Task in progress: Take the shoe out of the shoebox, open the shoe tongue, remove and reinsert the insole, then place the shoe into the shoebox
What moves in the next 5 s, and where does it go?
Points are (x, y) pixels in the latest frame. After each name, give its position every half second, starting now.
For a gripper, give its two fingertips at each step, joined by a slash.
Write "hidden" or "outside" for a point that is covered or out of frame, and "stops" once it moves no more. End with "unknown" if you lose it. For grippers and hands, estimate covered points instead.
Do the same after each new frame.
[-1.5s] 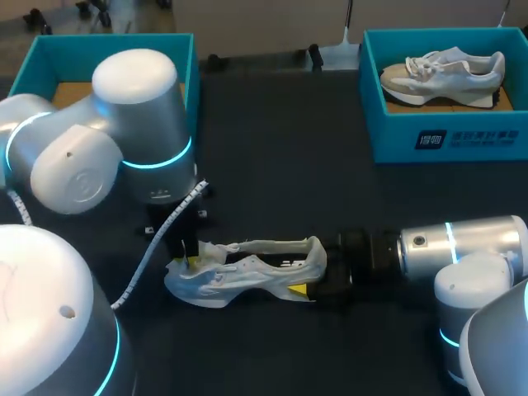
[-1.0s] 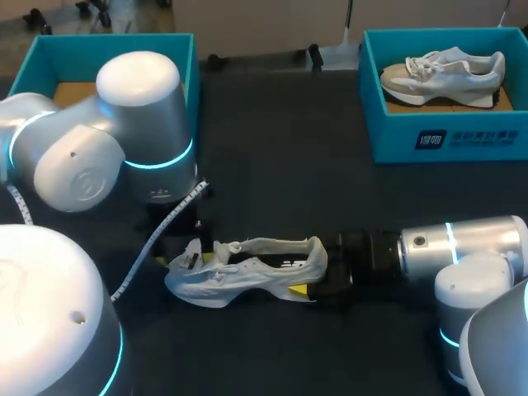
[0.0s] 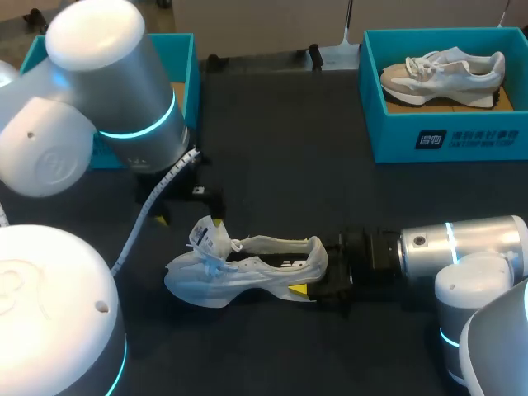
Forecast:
robot's left gripper: (173, 222)/(216, 223) (187, 192)/(211, 198) (222, 187)/(222, 188) (226, 192)/(226, 192) (241, 208)/(241, 209) (266, 241)/(266, 241) (270, 248)/(270, 248) (284, 254)/(284, 255) (292, 260)/(292, 260) (283, 269)/(283, 270) (268, 277)/(268, 277)

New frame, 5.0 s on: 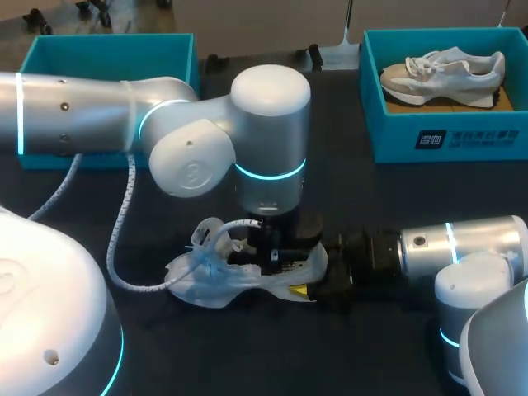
blue and black insole: (249, 271) (249, 272) (249, 273) (249, 272) (249, 270) (248, 266) (248, 262) (247, 256) (258, 251) (263, 251) (263, 252)
robot's left gripper: (268, 277)/(268, 277) (259, 281)/(259, 287) (257, 272)/(256, 290) (256, 276)/(256, 282) (258, 274)/(258, 276) (258, 264)/(258, 265) (251, 256)/(251, 258) (245, 250)/(245, 252) (262, 246)/(262, 247) (279, 228)/(283, 255) (275, 215)/(283, 262)

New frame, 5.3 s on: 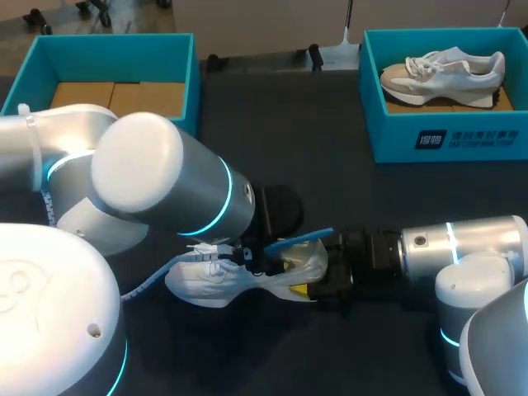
blue and black insole: (263, 252) (264, 251) (269, 247) (280, 239) (302, 215) (330, 181) (327, 150) (345, 89) (329, 81) (309, 73) (291, 71)
robot's left gripper: (274, 216)/(283, 263) (275, 224)/(284, 264) (285, 231)/(291, 254) (297, 241)/(298, 243) (325, 212)/(325, 214) (351, 176)/(351, 178) (348, 141)/(348, 144) (362, 83)/(362, 87) (344, 64)/(344, 68) (338, 57)/(338, 61) (297, 46)/(297, 49)

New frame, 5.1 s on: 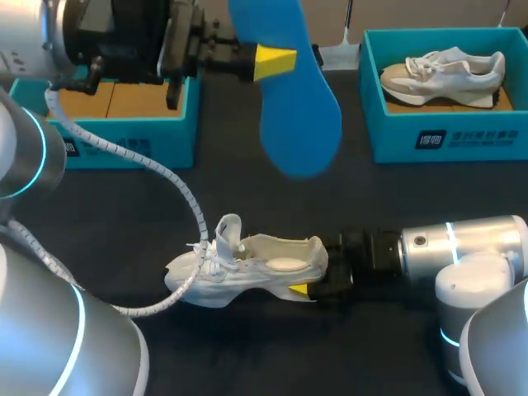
blue and black insole: (289, 76) (268, 89) (255, 97) stops
robot's left gripper: (296, 53)/(296, 57) (271, 62)/(271, 65) (259, 74)/(259, 77) stops
robot's right gripper: (290, 288)/(291, 256) (290, 288)/(291, 256) (290, 288)/(292, 256) (303, 284)/(302, 244) (311, 275)/(309, 235) (308, 267)/(306, 227) (306, 263)/(309, 223) (295, 258)/(299, 217) (281, 247)/(285, 207) (270, 250)/(274, 212) (272, 262)/(278, 226)

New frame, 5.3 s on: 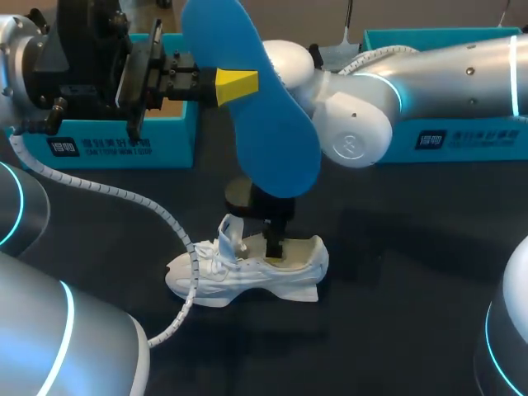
white sneaker: (247, 269) (242, 261) (238, 253) (240, 247) (260, 239) (280, 233) (287, 242) stops
robot's right gripper: (276, 262)/(279, 239) (275, 254)/(275, 253) (270, 248)/(271, 247) (270, 250)/(272, 249) (282, 250)/(284, 250) (300, 249)/(302, 249) (308, 257)/(309, 257) (301, 255)/(312, 255) (293, 233)/(331, 230) (305, 201)/(341, 204) (335, 159)/(364, 172)

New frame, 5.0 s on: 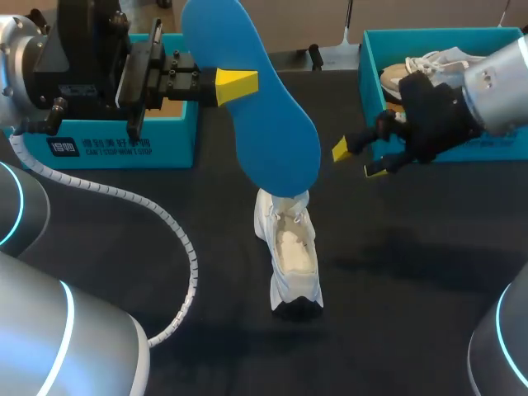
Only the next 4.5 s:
blue and black insole: (254, 98) (254, 98) (254, 98) (239, 78) (241, 87) (249, 103) (251, 112) (257, 124) (255, 134) (260, 128)
robot's left gripper: (258, 76)/(258, 79) (258, 76)/(258, 79) (258, 76)/(258, 79) (240, 59)/(240, 63) (247, 73)/(247, 77) (263, 102)/(262, 105) (259, 106)/(258, 109) (268, 124)/(268, 127) (264, 137)/(264, 139) (270, 133)/(270, 135)
robot's right gripper: (335, 159)/(364, 172) (341, 129)/(363, 150) (347, 106)/(357, 135) stops

